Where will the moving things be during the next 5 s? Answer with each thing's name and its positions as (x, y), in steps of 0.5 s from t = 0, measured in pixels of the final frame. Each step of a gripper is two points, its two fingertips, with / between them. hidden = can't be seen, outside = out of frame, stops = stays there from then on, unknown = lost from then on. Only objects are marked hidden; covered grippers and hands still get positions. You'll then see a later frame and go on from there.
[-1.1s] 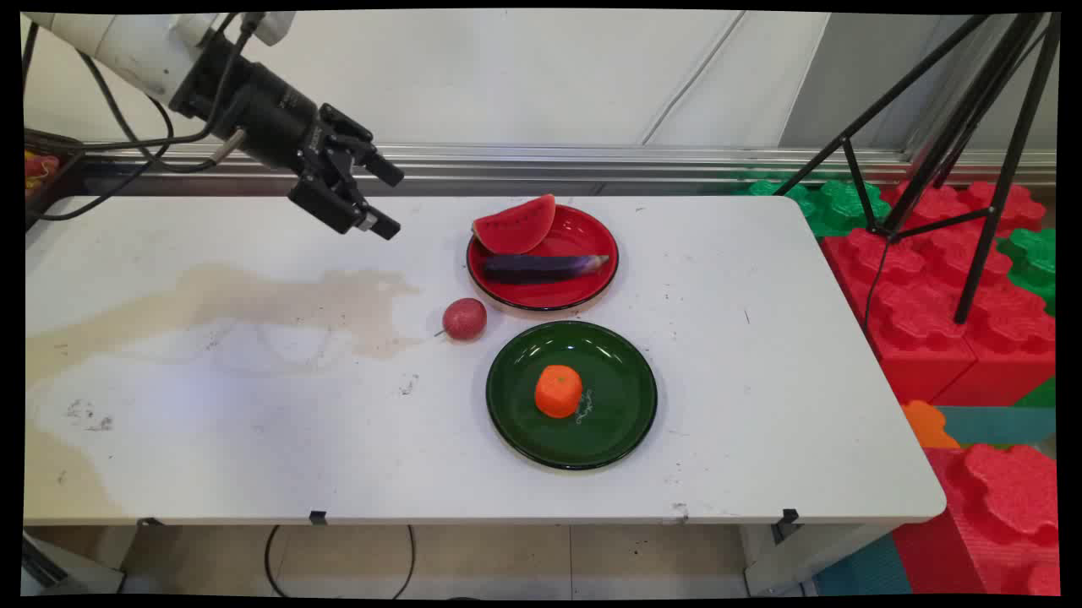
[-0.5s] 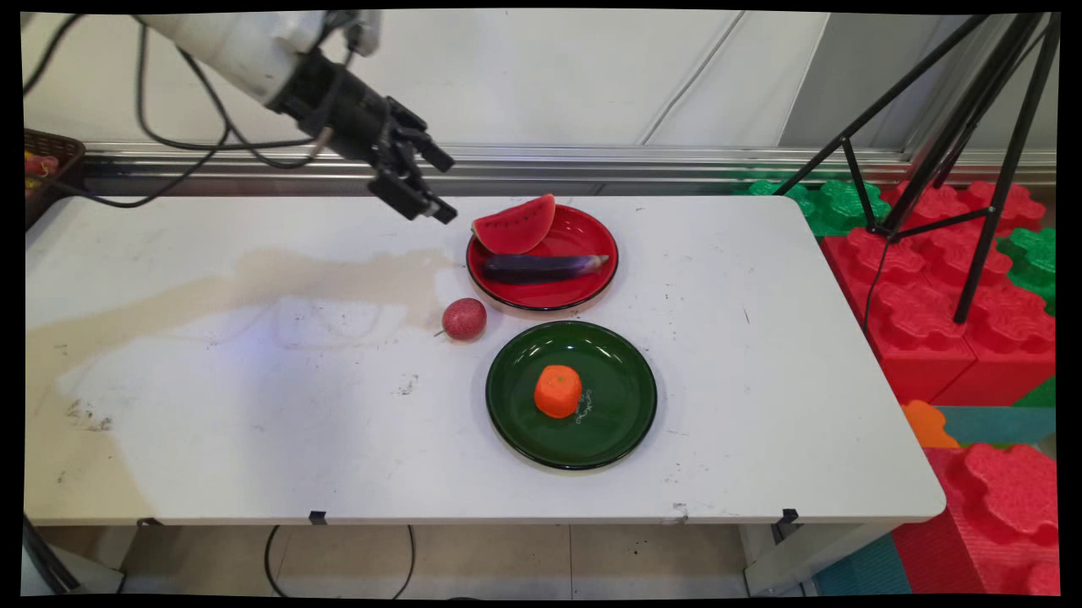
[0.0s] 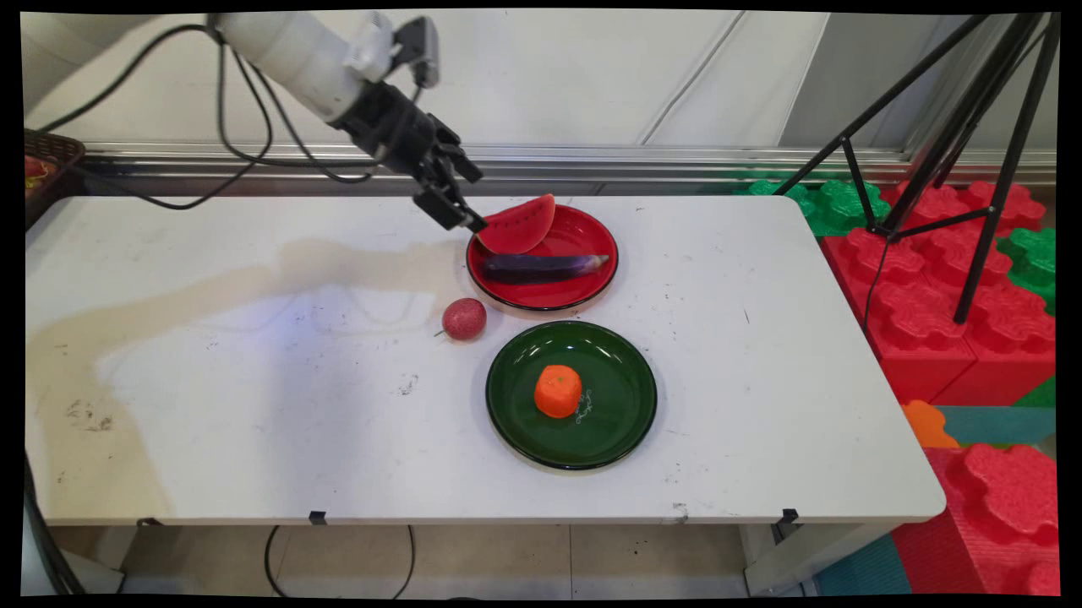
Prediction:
purple eggplant: (543, 267) (543, 267) (543, 267) (543, 267) (543, 267) (543, 268) (544, 269) (544, 263) (538, 246) (515, 234) (484, 226)
black robot gripper: (484, 228)/(480, 177) (504, 244)/(501, 195) (507, 263)/(511, 215) (508, 272)/(516, 225) (513, 278)/(523, 234) (519, 281)/(528, 246) (524, 279)/(531, 257) (523, 271)/(530, 251) (515, 255)/(521, 236) (492, 244)/(497, 226) (460, 238)/(467, 220)

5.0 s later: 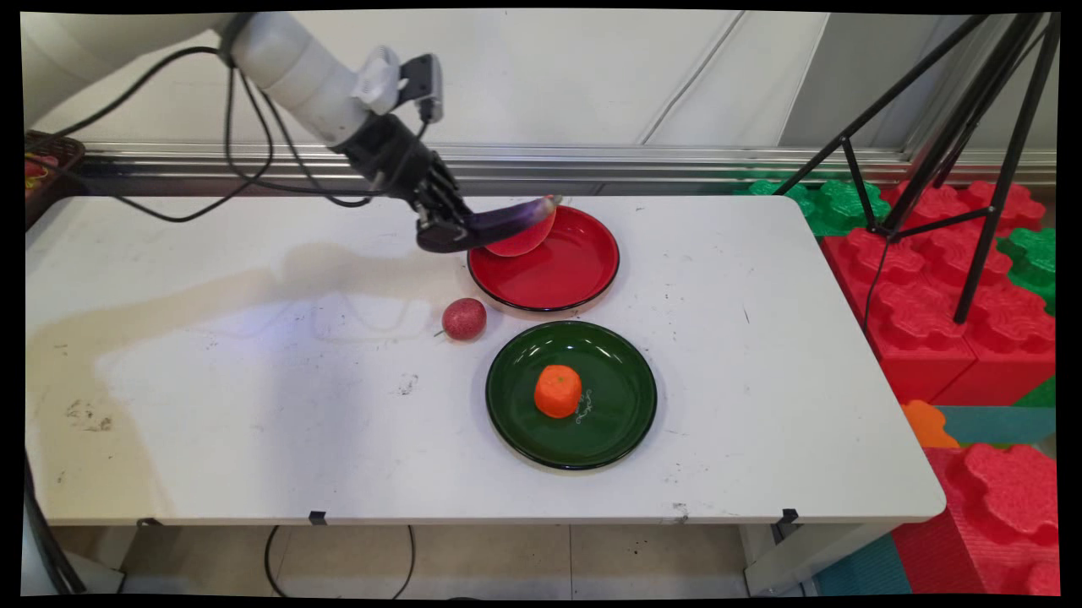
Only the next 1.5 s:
purple eggplant: (484, 226) (428, 244) (376, 273) (362, 287)
black robot gripper: (460, 238)/(467, 220) (406, 257)/(413, 237) (355, 285)/(362, 265) (344, 298)/(351, 278)

